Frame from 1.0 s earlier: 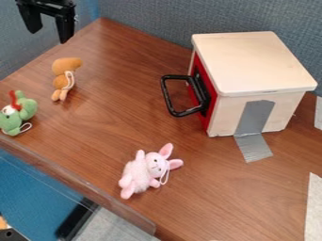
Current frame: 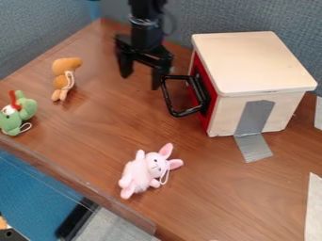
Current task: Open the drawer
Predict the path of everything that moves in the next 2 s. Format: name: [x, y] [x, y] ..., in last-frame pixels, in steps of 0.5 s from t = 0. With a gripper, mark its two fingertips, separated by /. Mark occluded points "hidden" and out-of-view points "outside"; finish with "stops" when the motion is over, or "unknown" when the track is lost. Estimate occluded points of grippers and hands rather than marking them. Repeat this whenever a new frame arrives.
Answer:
wooden drawer with red front and black handle: [235, 91] [231, 91] [227, 91] [208, 90] [179, 90]
black robot gripper: [125, 77]/[155, 90] [133, 87]/[158, 97] [141, 96]/[161, 104] [127, 96]/[143, 102] [98, 88]/[110, 92]

